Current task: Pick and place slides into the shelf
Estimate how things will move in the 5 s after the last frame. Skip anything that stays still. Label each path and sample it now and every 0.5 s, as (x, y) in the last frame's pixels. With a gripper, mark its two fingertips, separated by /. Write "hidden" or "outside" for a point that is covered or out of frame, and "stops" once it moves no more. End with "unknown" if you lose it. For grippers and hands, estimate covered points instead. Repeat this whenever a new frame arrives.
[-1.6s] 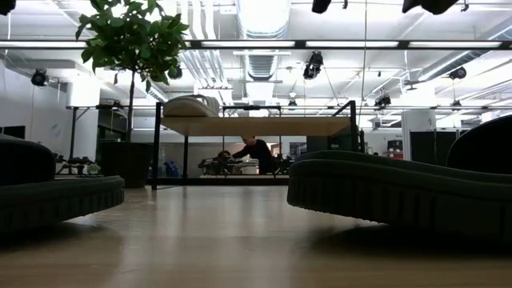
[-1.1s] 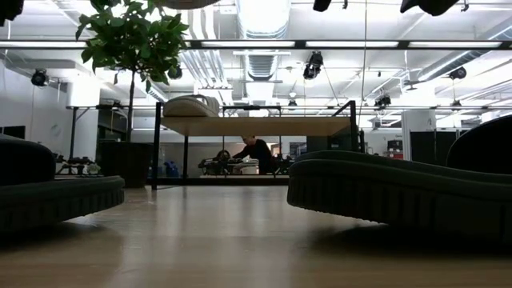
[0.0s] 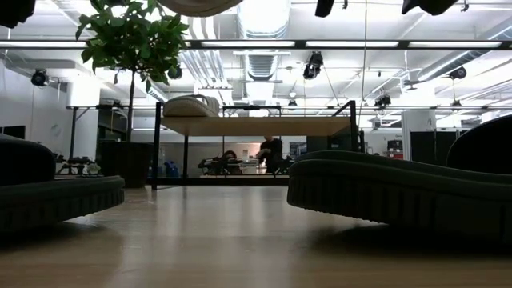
white slide sandal: (200, 5) (216, 21) (231, 38) (237, 60) (236, 85) (236, 101) (236, 102) (235, 105) stops
robot's right gripper: outside outside/(279, 2) (276, 14)/(277, 16) (257, 56)/(258, 58) (255, 79)/(255, 82) (252, 100)/(253, 102) (252, 100)/(256, 109) (259, 100)/(265, 107) (271, 93)/(275, 98) (269, 98)/(269, 98) (268, 117)/(268, 117)

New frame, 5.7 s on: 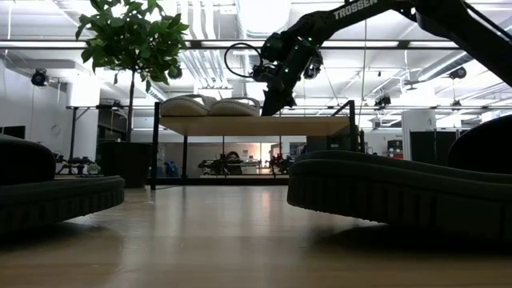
robot's right gripper: (260, 119)/(260, 119) (261, 121)/(261, 121) (279, 87)/(279, 87) outside outside outside outside outside outside outside outside

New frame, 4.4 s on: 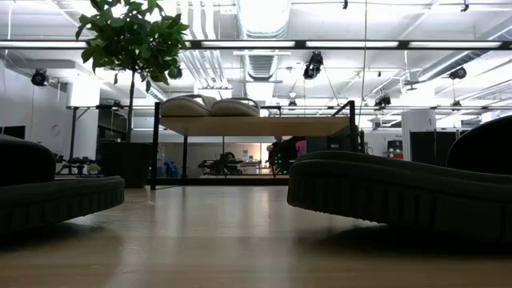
black slide sandal: (428, 187) (428, 187) (428, 187) (428, 187) (428, 187) (426, 190) (420, 193) (405, 189) (391, 184) (386, 185) (377, 185)
robot's right gripper: outside outside outside outside outside outside outside outside outside/(503, 141) outside/(498, 147) (496, 157)/(459, 125)

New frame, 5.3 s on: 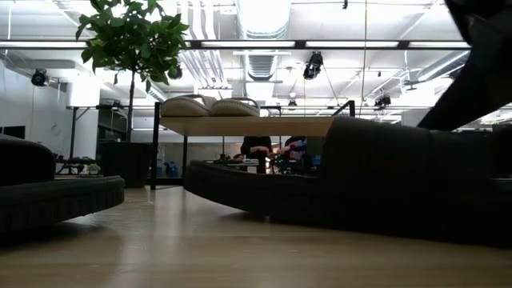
robot's right gripper: (442, 165)/(421, 139) (423, 95)/(422, 94) outside outside outside outside outside outside outside outside outside

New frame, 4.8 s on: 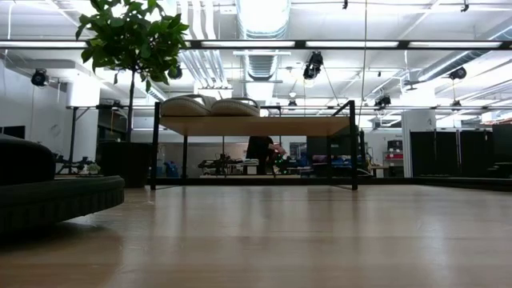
black slide sandal: hidden (341, 3) (315, 17) (288, 30) (278, 48) (285, 70) (286, 88) (288, 96) (292, 98) stops
robot's left gripper: outside outside outside outside (279, 14)/(282, 17) (292, 50)/(294, 54) (290, 72)/(292, 76) (288, 77)/(292, 83) (287, 71)/(297, 86) (293, 69)/(303, 85) (294, 69)/(305, 90)

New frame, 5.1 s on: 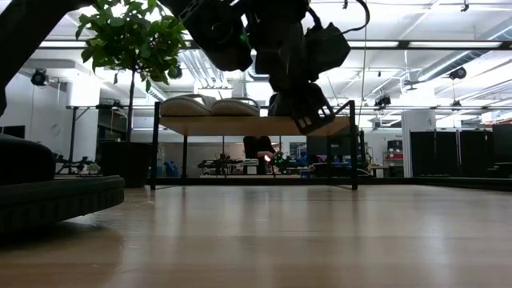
robot's left gripper: (293, 68)/(305, 90) (283, 62)/(296, 90) (289, 29)/(307, 59) outside outside outside outside stops
robot's right gripper: outside outside outside outside outside (344, 21)/(344, 21) (330, 81)/(330, 81) (318, 108)/(318, 108) (313, 109)/(313, 109) (307, 104)/(307, 104) (318, 108)/(318, 108)

